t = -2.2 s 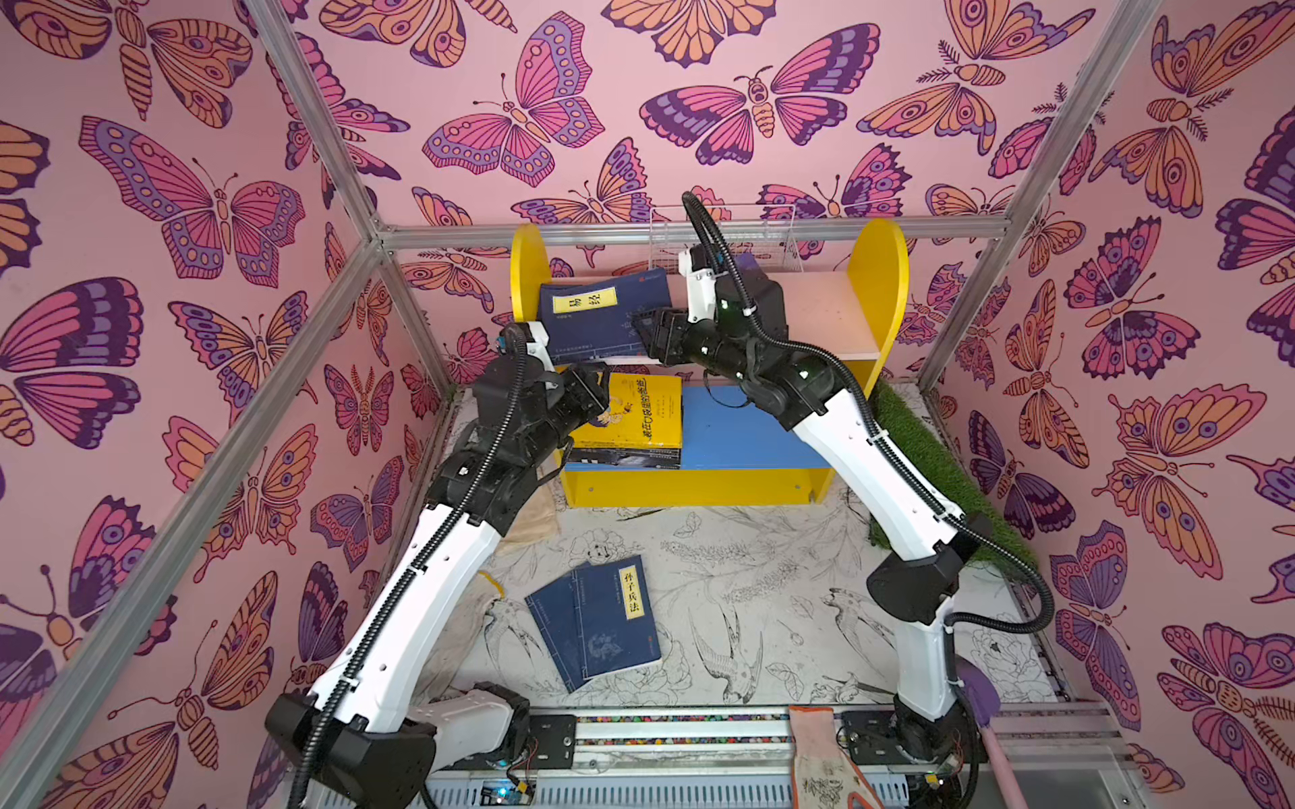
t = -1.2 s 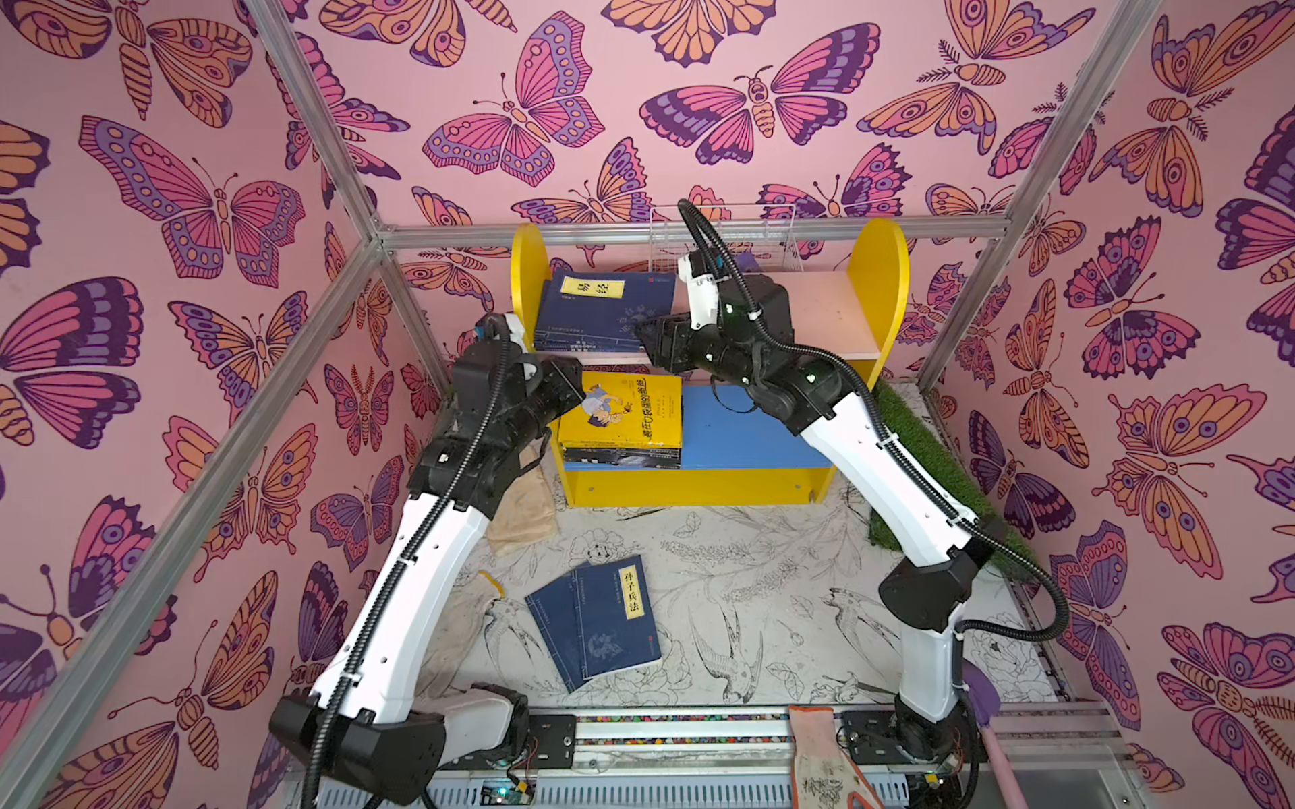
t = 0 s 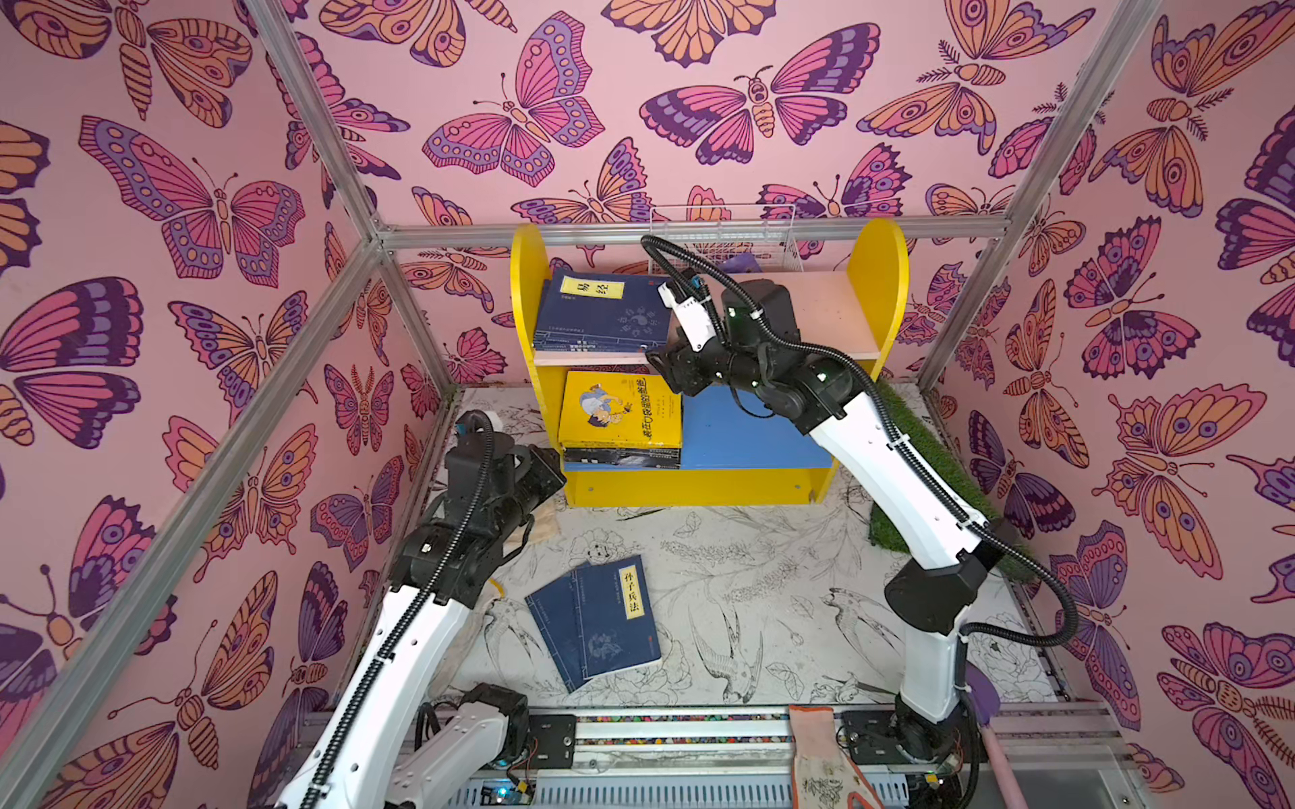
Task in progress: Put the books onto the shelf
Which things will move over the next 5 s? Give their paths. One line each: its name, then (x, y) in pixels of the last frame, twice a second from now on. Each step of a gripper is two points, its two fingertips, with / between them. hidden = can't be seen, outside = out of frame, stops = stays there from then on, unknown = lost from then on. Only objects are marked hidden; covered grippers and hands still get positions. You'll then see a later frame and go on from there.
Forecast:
dark blue book with long label: (617, 617) (617, 617) (617, 617) (617, 617) (617, 617) (617, 617) (612, 618) (615, 608) (621, 595) (629, 567) (626, 463)
robot's left gripper: (549, 459)/(557, 452) (549, 463)/(557, 457) (555, 494)/(562, 488) (561, 534)/(568, 528) (567, 549)/(577, 540) (564, 613)/(590, 595) (559, 644)/(593, 623) (588, 631)/(617, 614) (616, 606)/(624, 602) (627, 551)/(630, 550) (607, 441)/(609, 442)
robot's right gripper: (645, 354)/(675, 334) (644, 352)/(673, 332) (644, 352)/(670, 332) (638, 351)/(661, 329) (670, 363)/(701, 336) (653, 571)/(670, 549) (634, 601)/(646, 587) (634, 605)/(645, 594) (635, 609)/(645, 598) (680, 535)/(696, 521) (738, 453)/(748, 433)

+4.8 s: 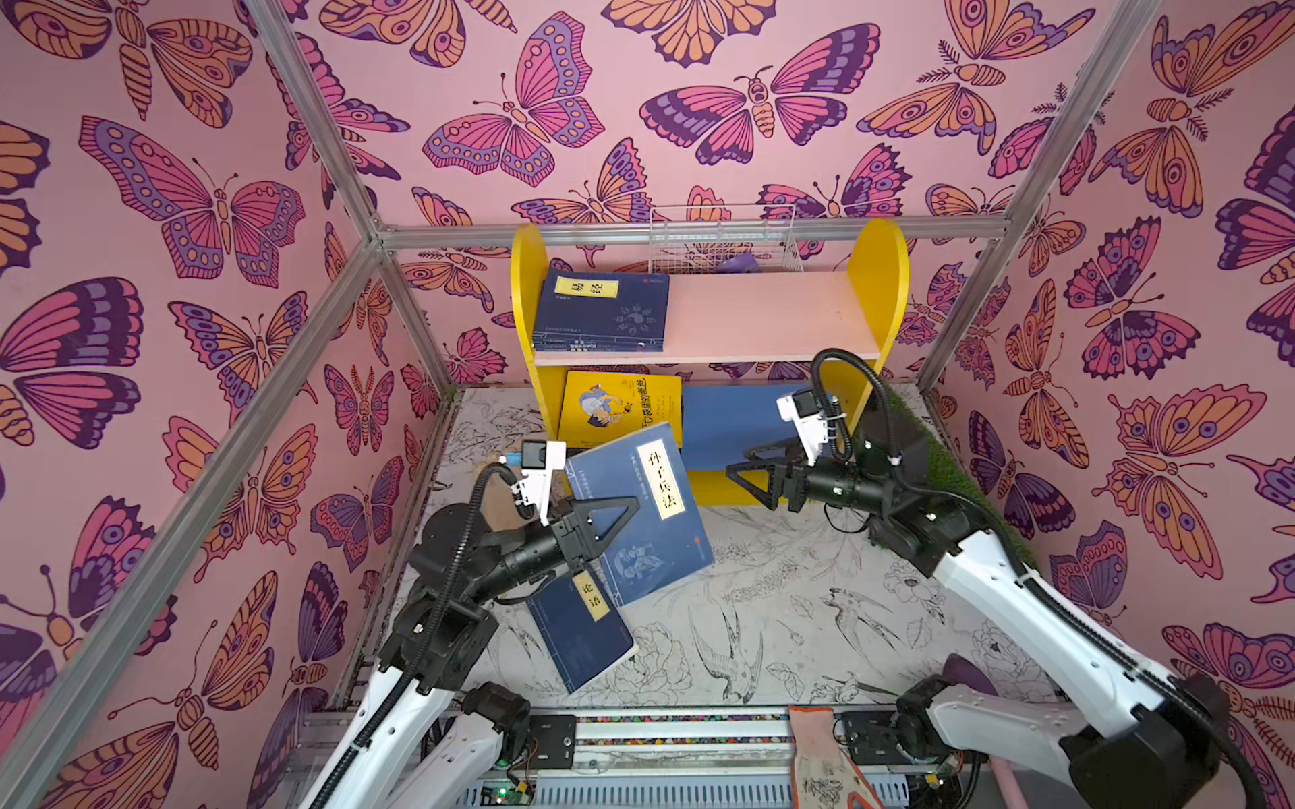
dark blue book with long label: (639, 514) (605, 386) (605, 374) (680, 229) (657, 269) (641, 289) (643, 297) (643, 299) (615, 305) (645, 303) (638, 305)
robot's left gripper: (635, 499)/(637, 501) (598, 384)/(599, 384) (596, 372)/(598, 373) (573, 399)/(596, 397) (566, 441)/(593, 433) (586, 444)/(613, 435) (601, 442)/(627, 434) (603, 441)/(629, 433) (615, 439)/(641, 430) (628, 363)/(652, 356) (618, 366)/(642, 358)
robot's right gripper: (727, 470)/(744, 455) (684, 483)/(680, 457) (648, 427)/(645, 424) (713, 291)/(713, 290) (679, 304)/(681, 306) (672, 314)/(674, 316) (672, 304)/(688, 310) (668, 305)/(695, 305) (635, 311)/(665, 306) (658, 310)/(694, 305) (636, 305)/(669, 299)

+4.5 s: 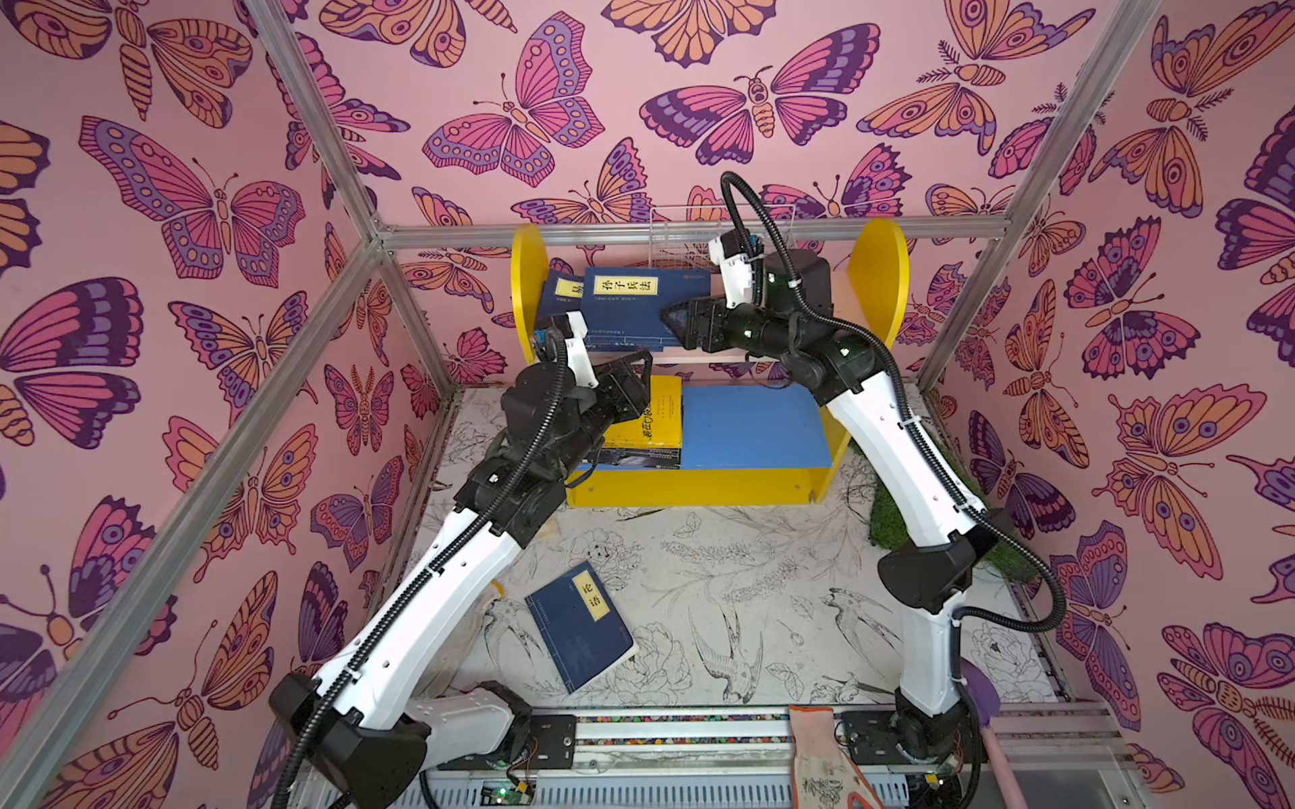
dark blue book with long label: (645, 303) (638, 305) (631, 307) (623, 309) (612, 311) (606, 311) (605, 310) (603, 305) stops
robot's left gripper: (628, 363)/(652, 356) (618, 366)/(642, 358) (617, 367)/(641, 359) (620, 367)/(644, 358) (628, 366)/(652, 358) (628, 366)/(650, 357) (627, 366)/(651, 356) (587, 345)/(592, 344) (618, 351)/(619, 351) (621, 345)/(622, 344) (550, 393)/(552, 392)
robot's right gripper: (658, 310)/(694, 305) (636, 305)/(669, 299) (657, 309)/(706, 298) (698, 310)/(753, 298) (678, 319)/(729, 304) (669, 321)/(721, 304) (676, 329)/(728, 311) (702, 353)/(754, 332) (708, 361)/(761, 340) (718, 363)/(771, 342) (690, 335)/(742, 316)

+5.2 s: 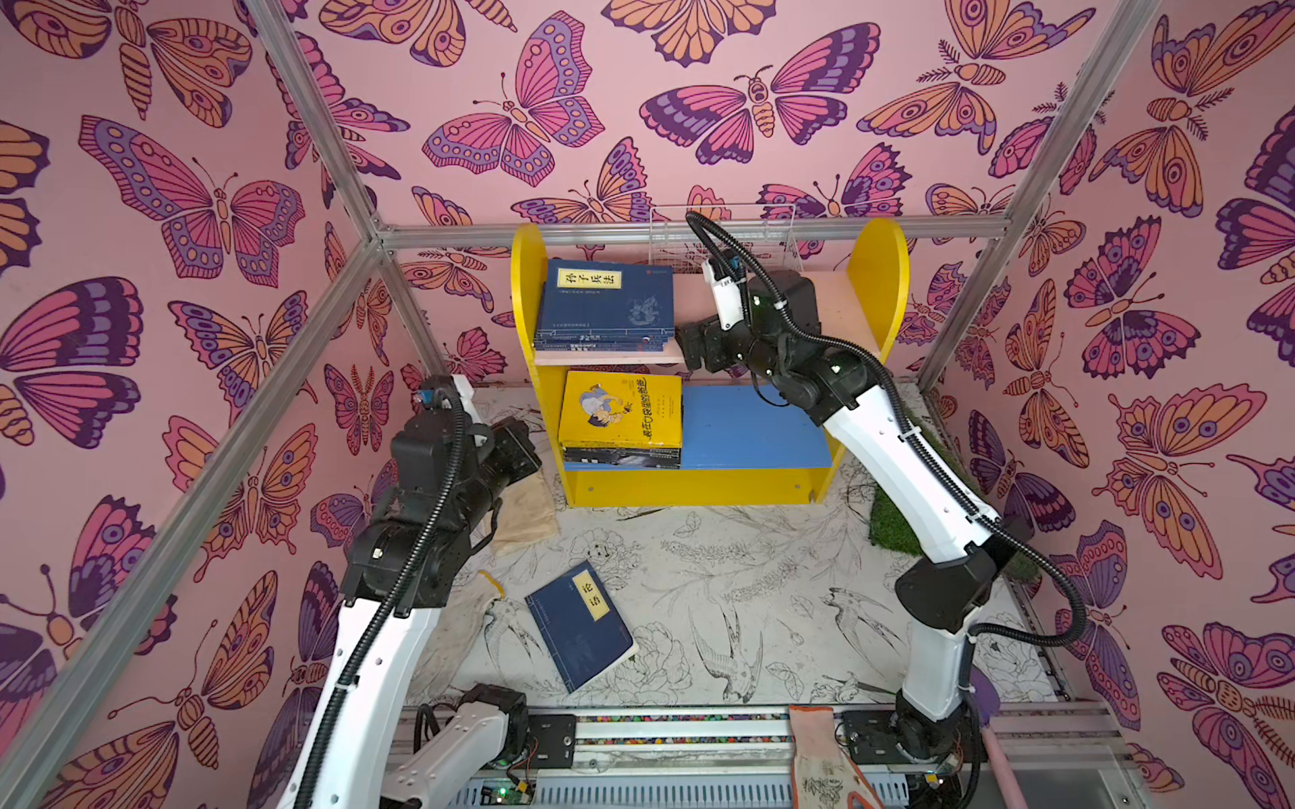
dark blue Analects book: (581, 627) (581, 627) (581, 627) (581, 627) (581, 627) (581, 627) (581, 627) (581, 629) (613, 603) (645, 578) (645, 584)
robot's left gripper: (525, 426)/(526, 425) (535, 513)/(536, 512) (531, 549)/(546, 538) (529, 629)/(561, 600) (537, 652)/(570, 626) (543, 652)/(572, 633) (548, 649)/(564, 641) (549, 648)/(561, 643) (553, 595)/(580, 580) (571, 553)/(604, 541) (597, 554)/(622, 549)
robot's right gripper: (673, 328)/(722, 309) (661, 322)/(713, 301) (692, 331)/(749, 311) (622, 561)/(648, 513) (612, 621)/(634, 586) (591, 631)/(610, 601) (589, 627)/(606, 604) (593, 610)/(596, 608) (612, 595)/(613, 594) (666, 562)/(667, 561) (666, 564)/(666, 563)

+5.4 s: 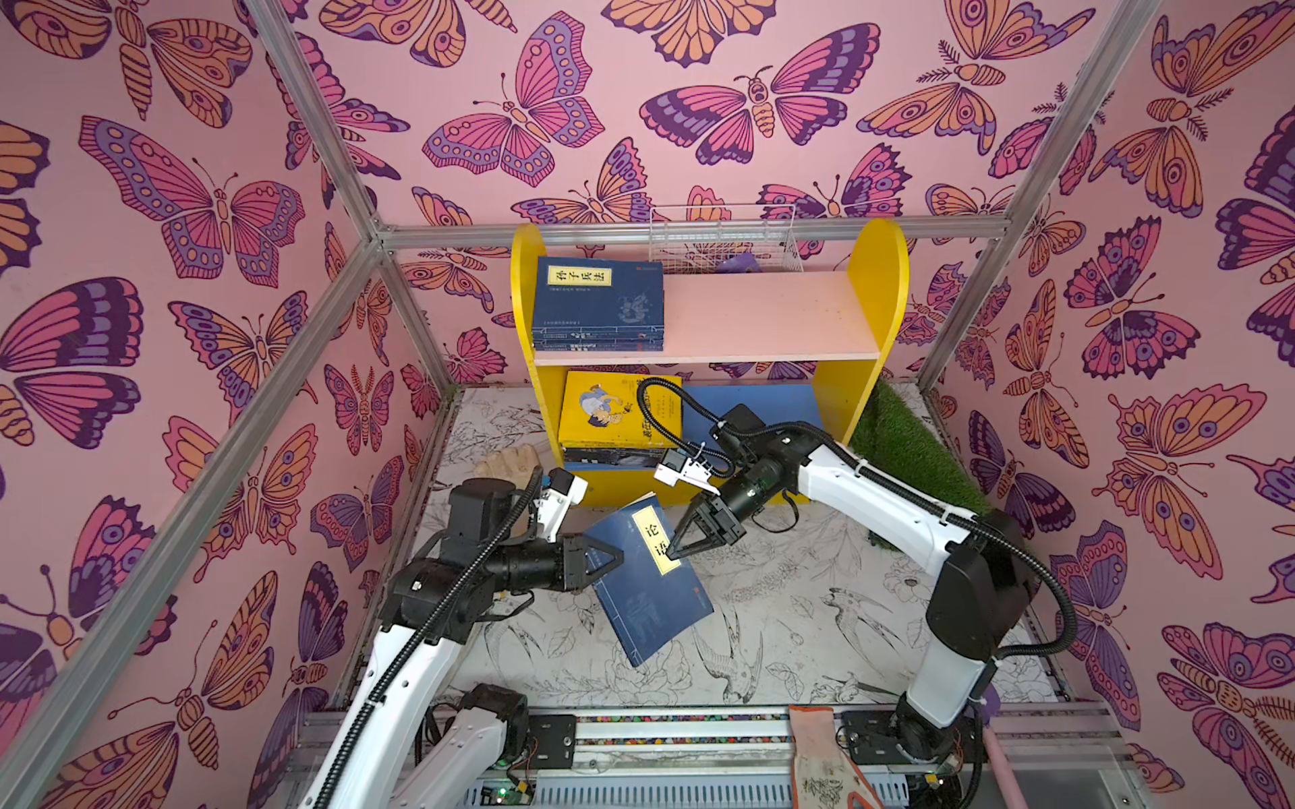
dark blue Analects book: (645, 580) (640, 543) (634, 507) (635, 346) (620, 308) (611, 301) (620, 246) (603, 252) (601, 272) stops
robot's left gripper: (621, 558)/(624, 558) (621, 544)/(624, 544) (612, 508)/(615, 509) (599, 341)/(600, 342) (587, 322)/(588, 322) (575, 316)/(577, 316) (547, 371)/(580, 362) (532, 491)/(569, 466) (545, 507)/(583, 482) (557, 511)/(593, 486) (560, 512)/(596, 486)
robot's right gripper: (666, 558)/(666, 557) (665, 541)/(663, 532) (713, 455)/(728, 439) (724, 416)/(726, 393) (692, 354)/(690, 351) (666, 349)/(664, 347) (669, 303)/(669, 302) (640, 285)/(641, 286) (636, 297)/(637, 299) (635, 289)/(649, 296) (627, 298)/(651, 298)

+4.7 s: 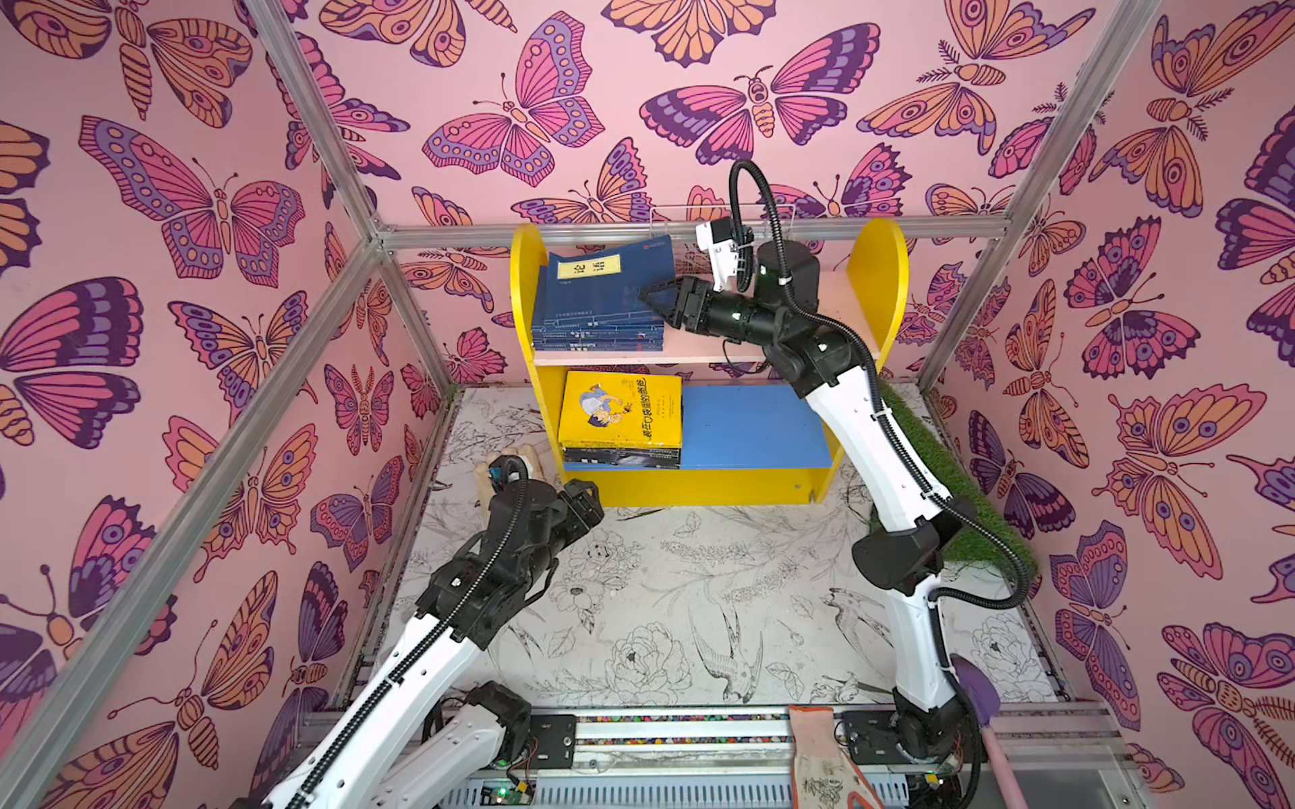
robot's left gripper: (558, 512)/(595, 486) (561, 513)/(596, 486) (563, 515)/(598, 488) (575, 502)/(611, 479) (589, 427)/(623, 410) (604, 366)/(619, 358) (606, 353)/(615, 348) (613, 338)/(618, 334) (574, 389)/(587, 382) (528, 445)/(541, 435) (529, 452)/(542, 442)
robot's right gripper: (635, 291)/(652, 297) (621, 301)/(651, 298) (607, 302)/(650, 297) (600, 316)/(653, 297) (619, 309)/(668, 293) (631, 319)/(679, 303) (669, 319)/(719, 301) (670, 338)/(720, 320) (696, 288)/(748, 281) (660, 305)/(713, 295) (662, 298)/(719, 288)

